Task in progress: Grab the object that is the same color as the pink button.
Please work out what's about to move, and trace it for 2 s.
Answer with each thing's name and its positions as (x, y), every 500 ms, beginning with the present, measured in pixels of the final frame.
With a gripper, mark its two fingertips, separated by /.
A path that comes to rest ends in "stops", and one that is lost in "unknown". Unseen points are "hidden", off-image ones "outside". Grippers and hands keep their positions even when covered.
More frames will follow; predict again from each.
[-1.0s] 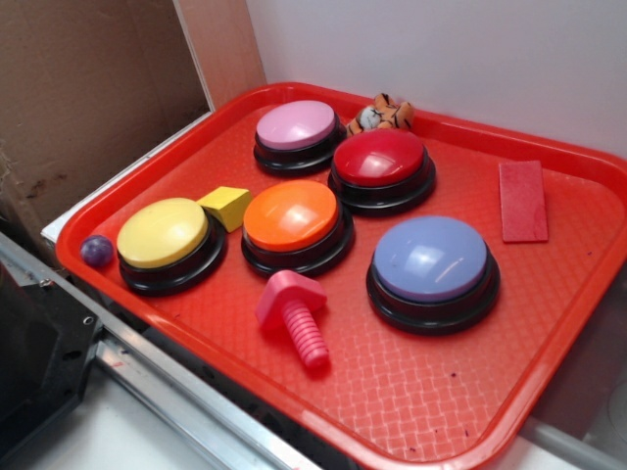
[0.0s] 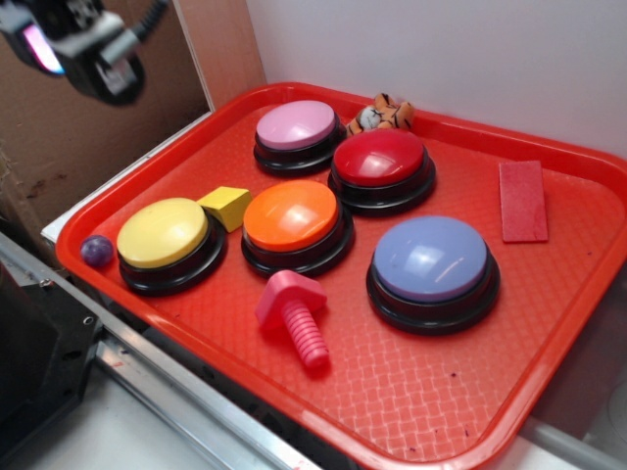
pink plastic toy bolt: (293, 315) (293, 315) (293, 315) (283, 323) (263, 331)
robot's right gripper: (84, 74)/(134, 95) (188, 198)/(251, 221) (255, 278)/(324, 305) (278, 307)/(347, 336) (292, 315)/(326, 328)

